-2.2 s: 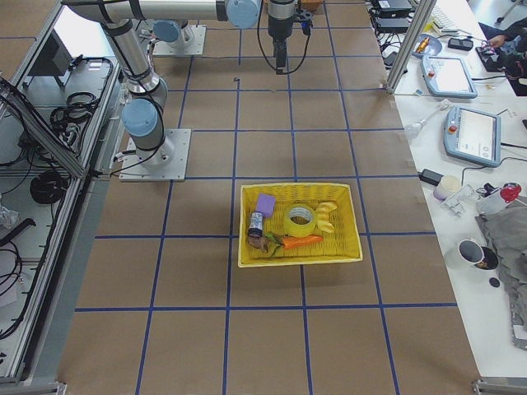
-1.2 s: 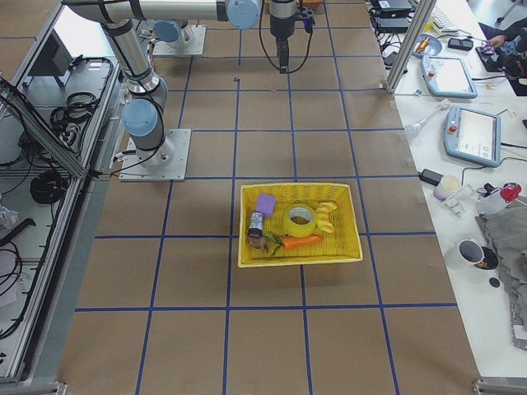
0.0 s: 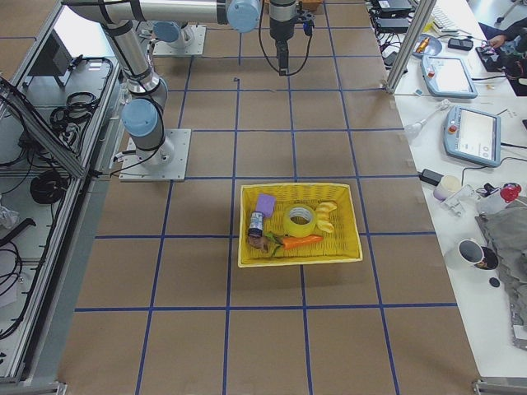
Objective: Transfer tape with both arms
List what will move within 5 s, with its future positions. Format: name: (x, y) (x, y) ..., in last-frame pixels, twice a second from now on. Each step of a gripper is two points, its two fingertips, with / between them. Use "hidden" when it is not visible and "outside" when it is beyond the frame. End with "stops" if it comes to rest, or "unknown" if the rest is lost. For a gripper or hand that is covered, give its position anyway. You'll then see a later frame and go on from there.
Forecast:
yellow tape roll: (300, 221) (300, 221) (300, 221) (300, 221) (300, 221) (300, 221) (299, 221) (298, 222) (300, 211) (303, 173) (306, 135)
left gripper: (283, 76)/(283, 71) (285, 85)/(285, 79) (287, 96)/(287, 90) (295, 135)/(295, 129) (303, 175)/(304, 168) (311, 214)/(312, 207) (306, 214)/(307, 208) (300, 215)/(302, 210) (301, 203)/(303, 199) (304, 165)/(306, 161) (307, 128)/(308, 124)

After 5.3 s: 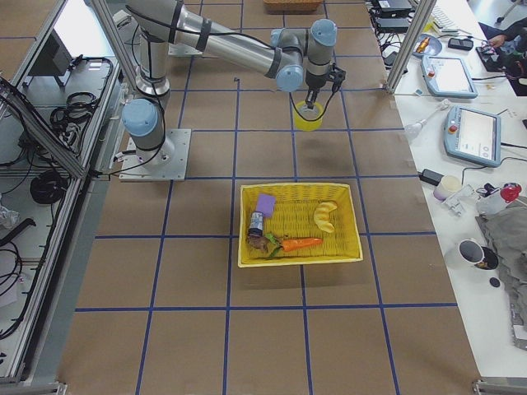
yellow tape roll: (308, 116) (303, 103) (298, 91) (295, 86) (294, 86) (294, 86) (294, 86) (294, 86) (295, 86) (295, 85) (301, 65)
left gripper: (309, 109)/(310, 105) (304, 98)/(304, 93) (299, 86)/(299, 82) (296, 80)/(296, 75) (297, 77)/(297, 72) (299, 76)/(299, 71) (298, 85)/(297, 79) (295, 88)/(295, 82) (292, 82)/(292, 76) (289, 75)/(289, 70) (287, 72)/(287, 67)
right gripper: outside outside outside outside outside outside outside (298, 47)/(298, 42) (297, 61)/(297, 57) (296, 75)/(296, 71) (301, 61)/(301, 57)

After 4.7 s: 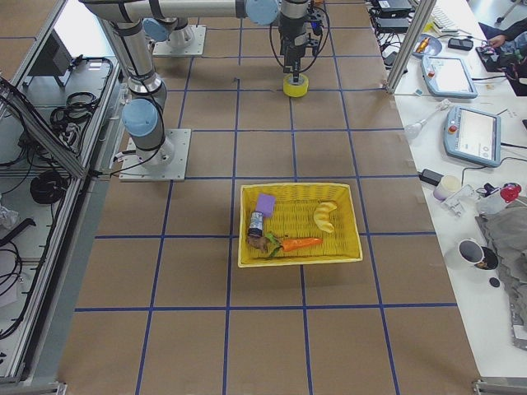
yellow tape roll: (296, 85) (305, 53) (311, 31) hidden hidden hidden hidden hidden hidden hidden hidden
right gripper: (296, 81)/(296, 77) (305, 48)/(305, 44) (311, 27)/(311, 23) outside outside outside outside outside outside outside outside

